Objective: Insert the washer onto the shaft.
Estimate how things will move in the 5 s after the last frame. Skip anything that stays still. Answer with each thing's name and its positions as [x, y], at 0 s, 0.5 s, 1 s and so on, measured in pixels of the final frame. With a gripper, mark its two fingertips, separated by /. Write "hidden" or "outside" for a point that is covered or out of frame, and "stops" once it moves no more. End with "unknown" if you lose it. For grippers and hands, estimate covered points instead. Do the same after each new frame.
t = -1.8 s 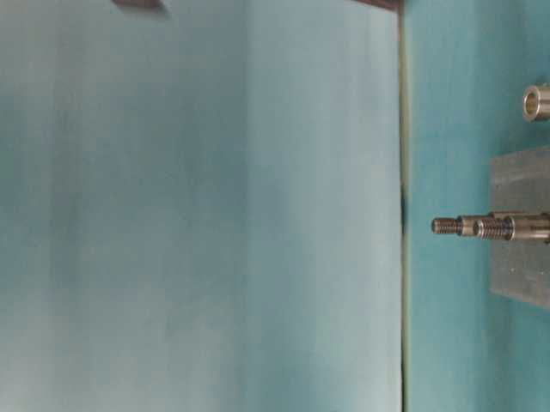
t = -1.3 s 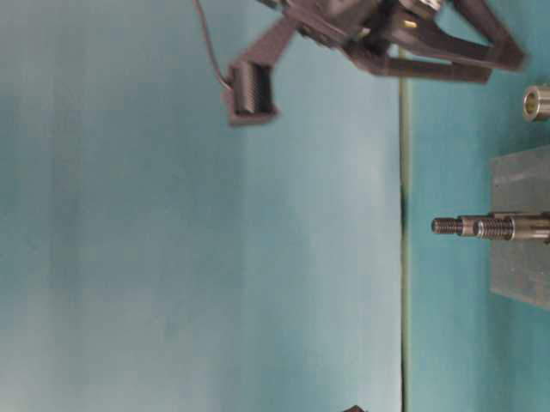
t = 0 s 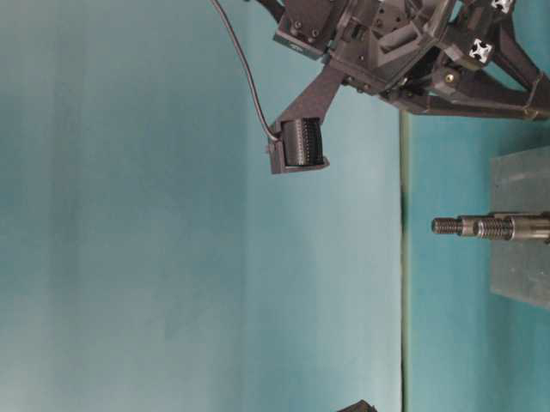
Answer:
small metal ring washer: [539, 103] [518, 107] [424, 176] [403, 210] [433, 221] [454, 225] [479, 226] [484, 226] stops
robot's left gripper: outside outside outside outside outside outside outside outside outside outside [317, 407]/[318, 408]
robot's right gripper: outside/[525, 118] [530, 116]/[509, 120] [398, 191]/[385, 191] [396, 239]/[382, 236] [437, 235]/[421, 232] [442, 242]/[426, 239] [468, 235]/[427, 229] [461, 216]/[421, 209] [478, 112]/[433, 127] outside/[513, 91] outside

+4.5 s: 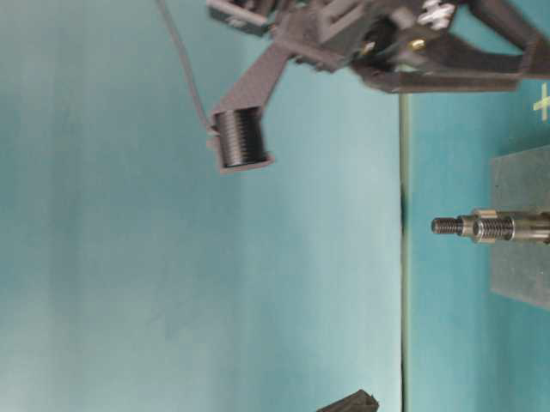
large metal ring washer: hidden hidden hidden hidden [462, 166] [462, 225] [465, 229] [471, 240] [467, 232] [467, 229] [476, 227]
robot's left gripper: outside [316, 407]/[317, 409] [327, 394]/[328, 396] stops
robot's right gripper: outside/[512, 91] outside outside outside [465, 179]/[448, 176] [471, 235]/[454, 227] [476, 238]/[457, 231] [481, 248]/[461, 241] [482, 229]/[461, 224] [484, 228]/[464, 222] [492, 227]/[471, 222]

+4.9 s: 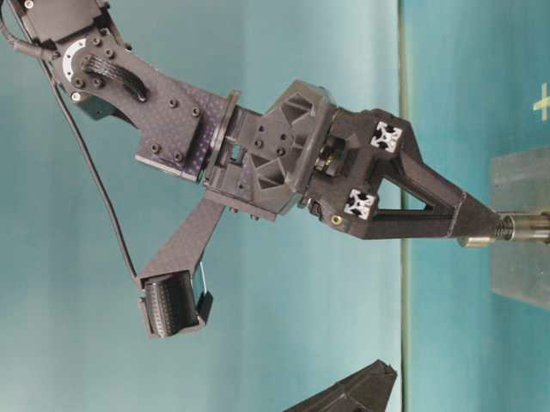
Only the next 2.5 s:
large metal ring washer: [474, 227] [491, 228] [530, 228] [538, 228] stops
robot's left gripper: [324, 395]/[325, 396] [324, 396]/[325, 397] [325, 396]/[326, 398] [323, 398]/[324, 400] [336, 408]/[337, 410] outside
robot's right gripper: [492, 227]/[471, 222] [509, 227]/[475, 219] outside/[504, 232] [521, 243]/[483, 226] [364, 188]/[350, 185] [378, 132]/[361, 141]

